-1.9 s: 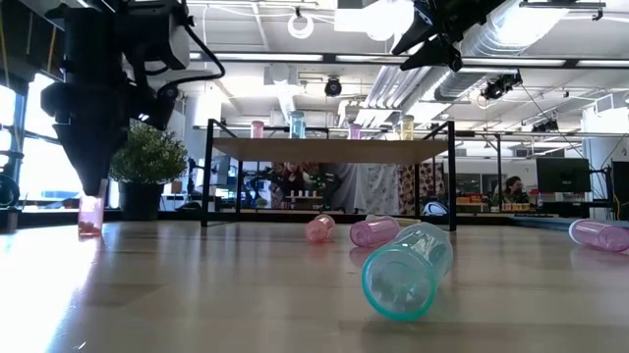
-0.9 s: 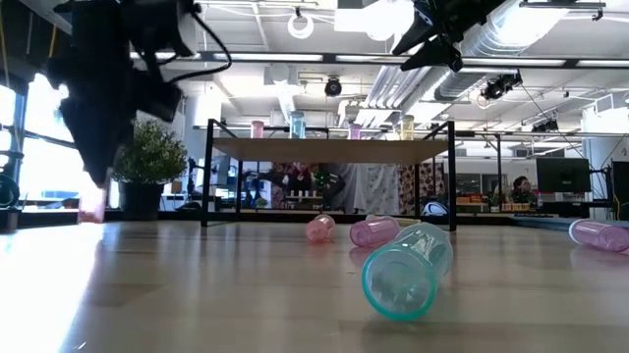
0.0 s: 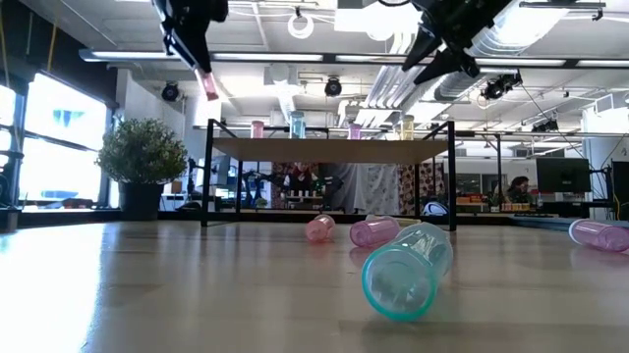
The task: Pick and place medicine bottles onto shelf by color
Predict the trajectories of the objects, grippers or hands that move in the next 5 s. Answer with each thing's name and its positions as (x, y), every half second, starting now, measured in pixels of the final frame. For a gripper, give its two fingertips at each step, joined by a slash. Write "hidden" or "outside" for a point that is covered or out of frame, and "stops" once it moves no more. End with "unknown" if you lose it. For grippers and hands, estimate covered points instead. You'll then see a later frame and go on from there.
pink medicine bottle: (206, 83) (234, 73) (241, 96) (247, 118) (249, 125) stops
robot's left gripper: (208, 76)/(210, 73) (234, 64)/(236, 63) (246, 85)/(247, 83) (250, 113)/(250, 112) (252, 121)/(252, 120) (252, 122)/(252, 120) (251, 123)/(252, 122) (253, 123)/(254, 122) (257, 106)/(258, 105) (266, 75)/(268, 72) (278, 58)/(279, 49)
robot's right gripper: (403, 72)/(414, 84) (399, 68)/(410, 80) (398, 66)/(409, 79) (398, 67)/(409, 79) (400, 70)/(411, 81) (400, 69)/(411, 81) (400, 70)/(411, 81) (400, 70)/(412, 82) (401, 70)/(412, 82) (403, 65)/(414, 81) (427, 58)/(442, 78)

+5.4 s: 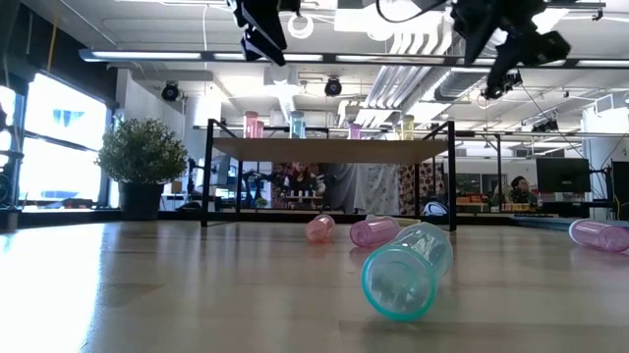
purple medicine bottle: (374, 231) (374, 231) (374, 231) (374, 231) (374, 231) (372, 231) (370, 231) (373, 201) (384, 127) (388, 55) (382, 7)
pink medicine bottle: (320, 228) (320, 228) (320, 228) (320, 228) (320, 228) (314, 228) (305, 228) stops
robot's left gripper: (284, 63)/(284, 50) (290, 70)/(292, 55) (290, 86)/(299, 66) (336, 138)/(360, 121) (356, 182)/(383, 172) (353, 222)/(381, 218) (346, 246)/(371, 247) (356, 246)/(365, 245) (376, 173)/(386, 169) (391, 58)/(397, 51) (382, 13)/(386, 5)
robot's right gripper: (468, 69)/(488, 85) (492, 86)/(512, 96) (498, 72)/(507, 88) (496, 73)/(502, 89) (491, 75)/(497, 90) (486, 78)/(494, 92) (485, 77)/(493, 92) (485, 77)/(493, 91) (465, 55)/(471, 75) outside/(431, 5) outside

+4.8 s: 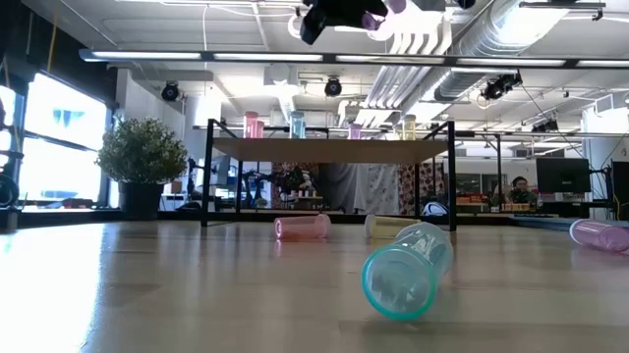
purple medicine bottle: (383, 12) (379, 1) hidden hidden hidden (378, 2) (381, 10) (381, 8) (372, 39) (362, 83) (357, 109)
robot's left gripper: (381, 28)/(385, 20) outside outside outside outside (381, 10)/outside (342, 18)/(350, 2) (314, 6)/outside (297, 3)/outside stops
robot's right gripper: outside outside outside outside outside outside outside/(397, 9) outside/(395, 7) (372, 26)/(380, 35) (357, 73)/(365, 78) (353, 99)/(361, 103)

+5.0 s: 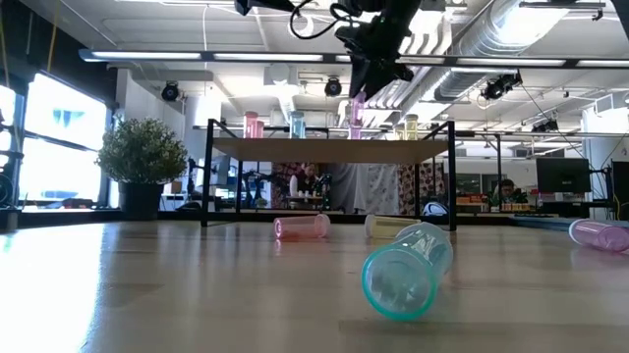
purple medicine bottle: (357, 109) (357, 119) (356, 127) stops
robot's left gripper: (295, 7)/outside (295, 7)/outside (295, 7)/outside (295, 7)/outside (295, 7)/outside (295, 7)/outside (288, 14)/(292, 0) (279, 12)/outside outside outside outside
robot's right gripper: (353, 99)/(361, 103) (352, 113)/(360, 116) (350, 118)/(358, 121) (351, 120)/(359, 123) (349, 118)/(360, 122) (350, 104)/(361, 110) (367, 51)/(379, 63) (409, 33)/(422, 50) (521, 68)/(534, 82) outside (604, 146)/outside

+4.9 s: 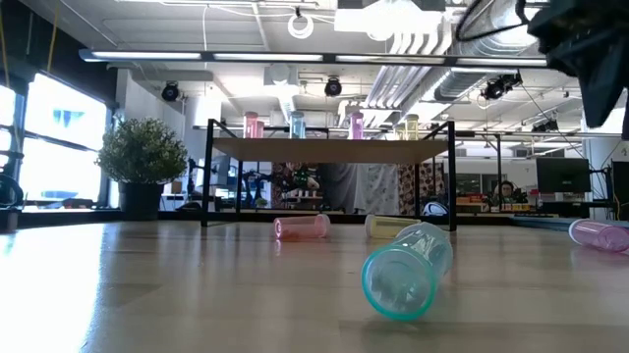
purple medicine bottle: (599, 235) (599, 235) (599, 235) (559, 205) (519, 176) (425, 76) (370, 22) (358, 14) (354, 14) stops
robot's left gripper: outside outside outside (271, 8)/outside (274, 8)/outside (271, 4)/outside (296, 13)/outside (331, 23)/outside (341, 25)/outside (343, 18)/outside (347, 13)/outside
robot's right gripper: (597, 129)/outside (579, 186)/(624, 197) (587, 221)/outside (602, 256)/outside (541, 205)/(557, 209) (419, 84)/(428, 93) (362, 16)/(366, 29) (359, 24)/(362, 36) (354, 21)/(357, 33) stops

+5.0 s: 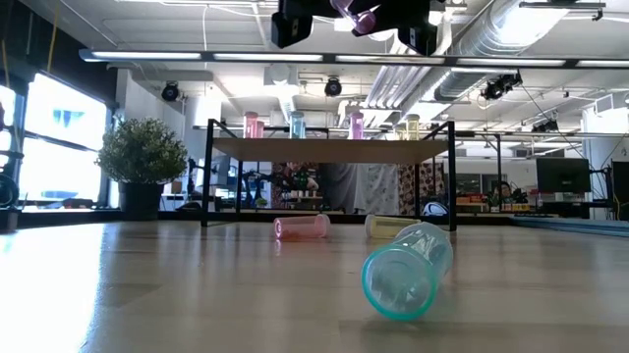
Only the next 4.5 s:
purple medicine bottle: (353, 12) (349, 19) (344, 31) (336, 49) (331, 61) (340, 52) (349, 43) (356, 40) (355, 56) (358, 53)
robot's left gripper: (347, 13)/outside (348, 14)/outside (338, 38)/(340, 26) (333, 60)/(335, 52) (325, 49)/(328, 44) (325, 25)/(328, 20) (325, 7)/(328, 1) (356, 42)/(360, 36) (354, 52)/(356, 47) (356, 45)/(357, 40)
robot's right gripper: (352, 22)/(355, 34) (349, 14)/(357, 44) (349, 12)/(359, 41) (372, 1)/(383, 24) (388, 8)/(399, 27) (404, 25)/(416, 40) (414, 26)/(426, 40) (415, 30)/(427, 43) (406, 11)/(412, 28) (380, 45)/(385, 62)

